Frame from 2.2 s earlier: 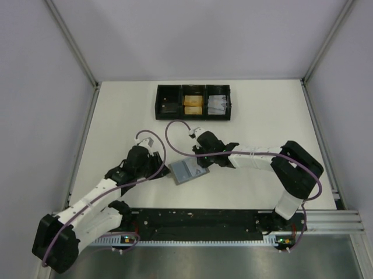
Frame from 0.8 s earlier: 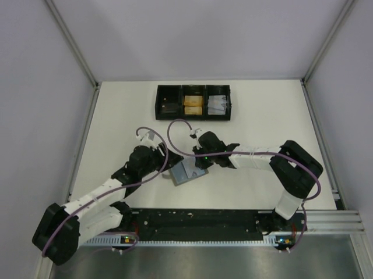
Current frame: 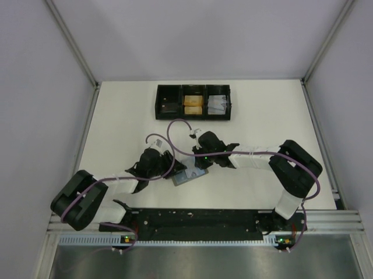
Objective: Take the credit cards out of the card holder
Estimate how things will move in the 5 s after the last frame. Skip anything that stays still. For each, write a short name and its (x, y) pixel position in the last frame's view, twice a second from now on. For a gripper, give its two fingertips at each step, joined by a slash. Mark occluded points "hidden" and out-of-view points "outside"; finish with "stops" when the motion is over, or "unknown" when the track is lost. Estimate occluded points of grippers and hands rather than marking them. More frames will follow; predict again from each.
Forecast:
silver credit card: (191, 167) (191, 167) (189, 168) (186, 167) (180, 165) (179, 160) (179, 154) (183, 150) (195, 160) (196, 165) (192, 160)
robot's left gripper: (182, 170)/(186, 167) (185, 169)/(188, 167) (186, 168)/(186, 168) (182, 170)/(182, 170) (175, 166)/(175, 166) (173, 159)/(173, 159) (174, 153)/(174, 153) (174, 156)/(177, 154) (179, 147)/(188, 155) (191, 159)/(193, 165) (189, 156)/(189, 156)
robot's right gripper: (196, 165)/(196, 165) (195, 165)/(195, 165) (196, 165)/(196, 165) (197, 164)/(197, 164) (198, 163)/(200, 162) (189, 155)/(200, 151) (182, 155)/(185, 154) (189, 153)/(189, 153) (201, 163)/(201, 163) (203, 171)/(203, 171) (201, 165)/(202, 159)

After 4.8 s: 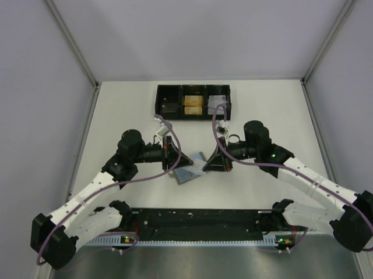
silver credit card: (195, 167) (189, 151) (188, 145) (196, 136) (215, 114) (218, 105) stops
robot's left gripper: (193, 162)/(193, 162) (183, 150)/(183, 150) (182, 145)/(182, 145) (176, 139)/(183, 142) (131, 126)/(151, 127) (125, 135)/(145, 136) (125, 135)/(145, 136) (126, 135)/(146, 136) (143, 144)/(160, 145) (160, 172)/(173, 170) (167, 172)/(179, 170)
robot's right gripper: (202, 169)/(203, 169) (199, 161)/(201, 155) (195, 151)/(195, 148) (198, 143)/(198, 143) (221, 114)/(221, 114) (220, 102)/(220, 102) (214, 107)/(218, 108) (220, 97)/(234, 98) (204, 134)/(219, 129) (197, 156)/(210, 151) (193, 161)/(205, 154)

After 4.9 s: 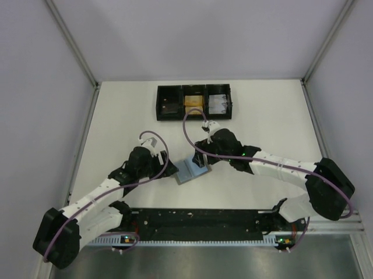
robot's left gripper: (166, 172)/(178, 169) (170, 173)/(175, 172) (170, 176)/(170, 176) (170, 176)/(170, 176) (168, 177)/(168, 177) (167, 178)/(167, 178) stops
robot's right gripper: (193, 160)/(206, 154) (188, 168)/(199, 161) (180, 171)/(188, 165) (182, 176)/(191, 167) (189, 169)/(197, 162) (204, 158)/(212, 153) (180, 170)/(194, 157) (176, 176)/(190, 162) (178, 174)/(192, 160) (182, 166)/(197, 153) (190, 164)/(206, 152)

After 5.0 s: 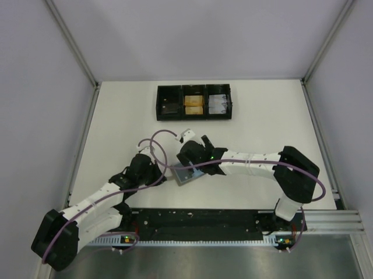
robot's left gripper: (165, 179)/(166, 179) (165, 179)/(166, 179) (165, 179)/(165, 179) (165, 179)/(165, 179) (165, 179)/(165, 179) (165, 179)/(165, 179) (163, 179)/(166, 178) (167, 161)/(173, 160) (187, 162)/(188, 162) (180, 176)/(180, 176) (177, 165)/(177, 165)
robot's right gripper: (191, 164)/(207, 152) (177, 172)/(192, 159) (177, 173)/(191, 160) (180, 167)/(195, 154) (189, 163)/(205, 151) (195, 164)/(211, 152) (186, 169)/(201, 156) (200, 153)/(204, 151) (194, 157)/(195, 157) (197, 162)/(197, 162) (197, 162)/(197, 162)

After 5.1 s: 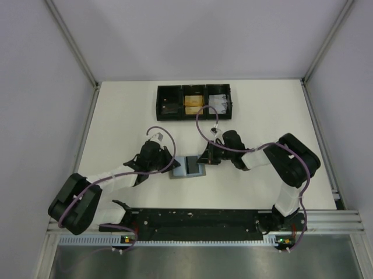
robot's left gripper: (179, 164)/(180, 164) (186, 162)/(189, 161) (186, 166)/(189, 165) (190, 166)/(192, 164) (191, 166)/(191, 166) (191, 165)/(191, 165) (190, 165)/(190, 165) (187, 167)/(187, 167) (186, 165)/(186, 165) (186, 165)/(187, 165) (188, 166)/(191, 163)
robot's right gripper: (196, 162)/(196, 162) (196, 162)/(196, 162) (196, 162)/(196, 162) (196, 162)/(196, 162) (197, 162)/(197, 162) (202, 160)/(202, 160) (203, 161)/(203, 161) (204, 158)/(204, 158) (199, 158)/(199, 158) stops

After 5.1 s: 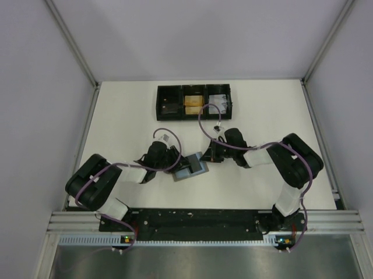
black credit card: (194, 164) (194, 164) (190, 165) (184, 165) (179, 161) (182, 162) (186, 163) (189, 161) (193, 158) stops
robot's left gripper: (188, 166)/(191, 163) (191, 164)/(191, 164) (187, 165)/(187, 165) (178, 167)/(178, 167) (176, 162)/(176, 162) (182, 163)/(182, 163) (183, 166)/(183, 166) (177, 156)/(183, 162) (179, 156)/(185, 151) (187, 156)/(190, 149) (185, 159)/(187, 150)
robot's right gripper: (200, 160)/(200, 160) (200, 160)/(200, 160) (200, 160)/(200, 160) (202, 158)/(203, 158) (192, 159)/(201, 149) (191, 171)/(197, 157) (190, 170)/(191, 169) (196, 161)/(196, 161) (199, 160)/(199, 160) (195, 159)/(195, 159) (195, 157)/(195, 157)

